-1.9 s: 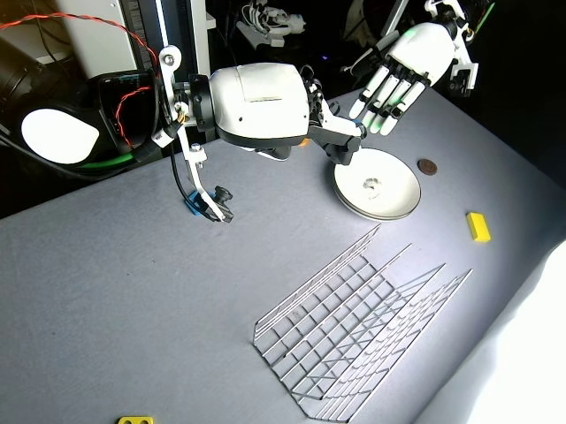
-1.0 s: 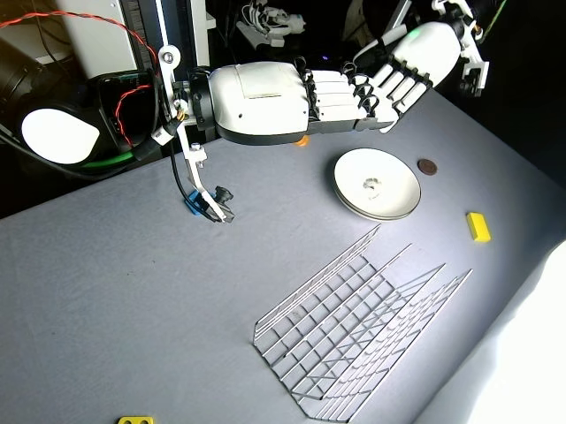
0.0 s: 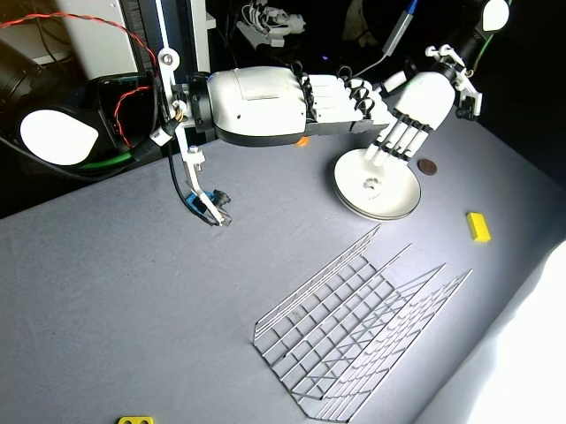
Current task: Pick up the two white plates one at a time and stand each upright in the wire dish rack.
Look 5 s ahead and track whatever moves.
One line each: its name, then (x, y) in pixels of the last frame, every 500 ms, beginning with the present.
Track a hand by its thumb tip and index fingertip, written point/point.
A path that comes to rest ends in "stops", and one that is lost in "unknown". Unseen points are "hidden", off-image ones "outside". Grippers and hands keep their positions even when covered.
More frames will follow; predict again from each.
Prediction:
white plate: (377, 183) (377, 183) (377, 183) (377, 183) (374, 184) (366, 187) stops
left robot hand: (283, 135)/(387, 110) (281, 133)/(385, 108) (280, 130)/(382, 107) (280, 132)/(380, 110) (289, 152)/(379, 133) (296, 178)/(383, 152) (308, 205)/(389, 161) (321, 220)/(396, 168) (332, 218)/(401, 174) (338, 219)/(383, 187) (341, 218)/(369, 195)
right robot hand: (365, 95)/(368, 158) (369, 100)/(370, 161) (373, 105)/(372, 164) (374, 110)/(373, 167) (364, 117)/(368, 171) (351, 128)/(353, 180) stops

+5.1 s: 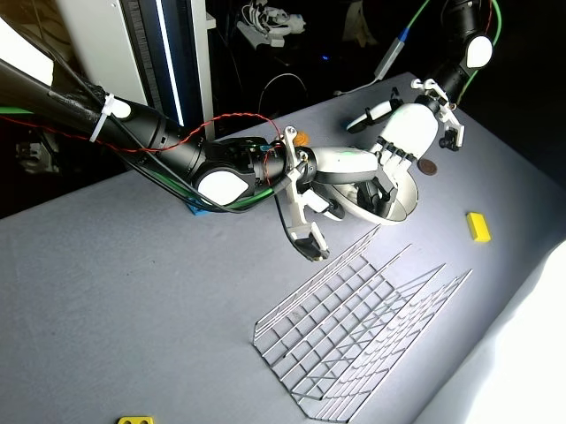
white plate: (367, 187) (365, 184) (364, 174) (373, 152) (385, 150) (381, 158) (383, 184) (391, 219) (393, 245) (391, 268) (389, 288)
left robot hand: (341, 217)/(366, 196) (346, 202)/(368, 184) (344, 183)/(372, 172) (356, 155)/(386, 155) (366, 144)/(397, 151) (364, 144)/(396, 153) (368, 164)/(402, 174) (379, 192)/(414, 205) (384, 211)/(418, 230) (381, 227)/(417, 252) (379, 243)/(416, 273)
right robot hand: (348, 130)/(353, 183) (359, 119)/(382, 168) (376, 93)/(397, 150) (389, 75)/(415, 134) (404, 62)/(423, 137) (404, 61)/(423, 138) (392, 73)/(414, 139) (378, 92)/(400, 146) (374, 102)/(390, 157) (373, 110)/(389, 165) (373, 118)/(388, 172)

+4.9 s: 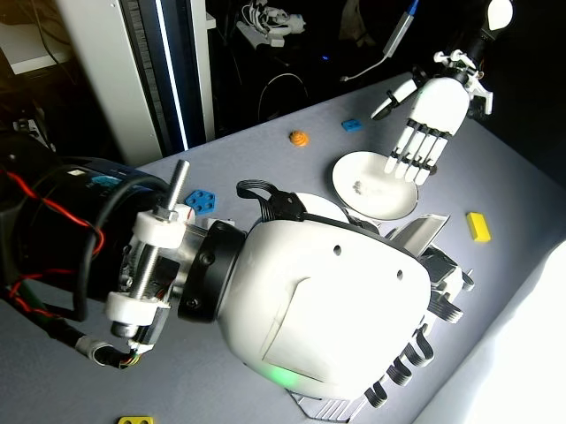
white plate: (389, 286) (391, 298) (393, 309) (394, 321) (389, 334) (381, 340) (370, 347) (371, 344) (369, 342) stops
left robot hand: (378, 240)/(416, 269) (381, 255)/(417, 286) (384, 270)/(418, 303) (386, 284)/(419, 320) (382, 298)/(412, 333) (378, 305)/(403, 340) (371, 307)/(392, 344) (375, 299)/(393, 337) (371, 299)/(390, 335) (368, 298)/(387, 334) (364, 298)/(385, 334)
right robot hand: (372, 117)/(387, 171) (374, 120)/(390, 173) (376, 122)/(392, 176) (378, 125)/(394, 178) stops

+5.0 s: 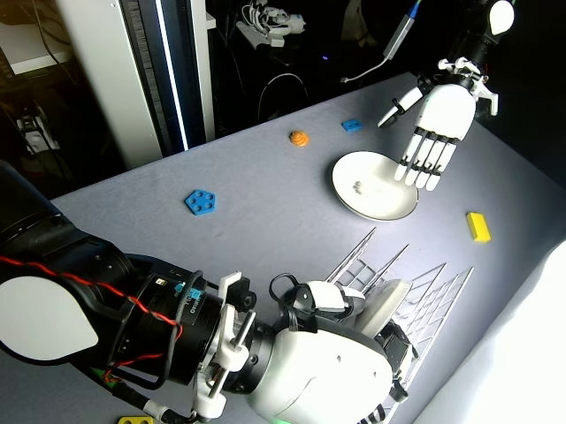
white plate: (375, 185) (375, 185) (375, 185) (375, 185) (375, 185) (376, 186) (382, 186) (389, 187) (394, 186) stops
left robot hand: (364, 298)/(385, 334) (364, 290)/(387, 329) (370, 279)/(398, 321) (379, 274)/(416, 321) (389, 271)/(438, 322) (396, 255)/(459, 305) (374, 227)/(446, 248) (352, 198)/(433, 191) (333, 176)/(416, 148) (347, 181)/(419, 166) (358, 193)/(432, 184)

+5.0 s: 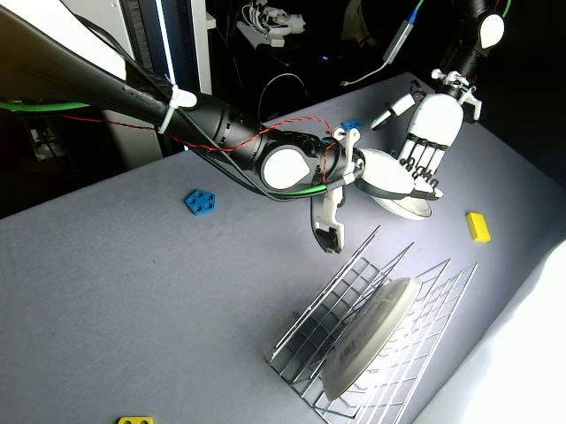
white plate: (394, 186) (394, 186) (394, 185) (394, 185) (392, 183) (382, 184) (389, 171) (395, 160) (399, 156) (403, 152) (405, 148)
left robot hand: (358, 193)/(432, 184) (361, 191)/(434, 178) (363, 193)/(431, 179) (364, 206)/(409, 189) (365, 197)/(402, 185) (362, 193)/(395, 185) (368, 172)/(407, 172) (375, 154)/(416, 160) (381, 148)/(420, 157) (388, 142)/(423, 154) (391, 136)/(426, 151)
right robot hand: (371, 127)/(392, 181) (371, 127)/(392, 181) (371, 127)/(392, 181) (371, 127)/(392, 181) (371, 127)/(393, 180) (382, 124)/(402, 185) (393, 116)/(409, 183) (402, 110)/(415, 180) (398, 112)/(414, 179) (394, 114)/(413, 179) (392, 116)/(412, 178)

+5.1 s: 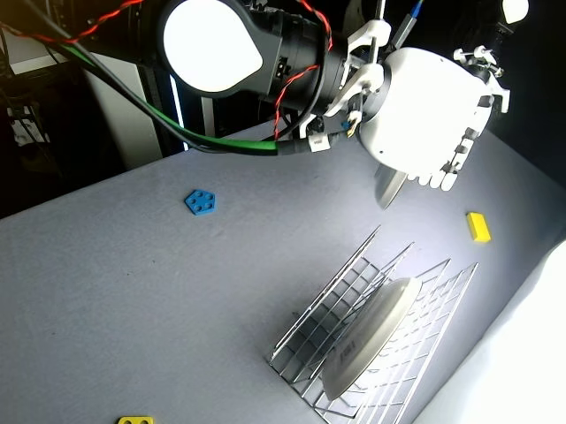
white plate: (406, 148) (408, 158) (409, 168) (408, 179) (411, 179) (411, 186) (405, 208) (394, 232) (388, 245) (386, 248) (380, 255)
left robot hand: (392, 135)/(426, 150) (394, 144)/(428, 158) (395, 152)/(431, 166) (393, 160)/(428, 175) (396, 159)/(432, 174) (396, 164)/(432, 180) (392, 182)/(427, 200) (382, 204)/(416, 224) (376, 217)/(409, 237) (374, 220)/(408, 239) (369, 226)/(402, 246)

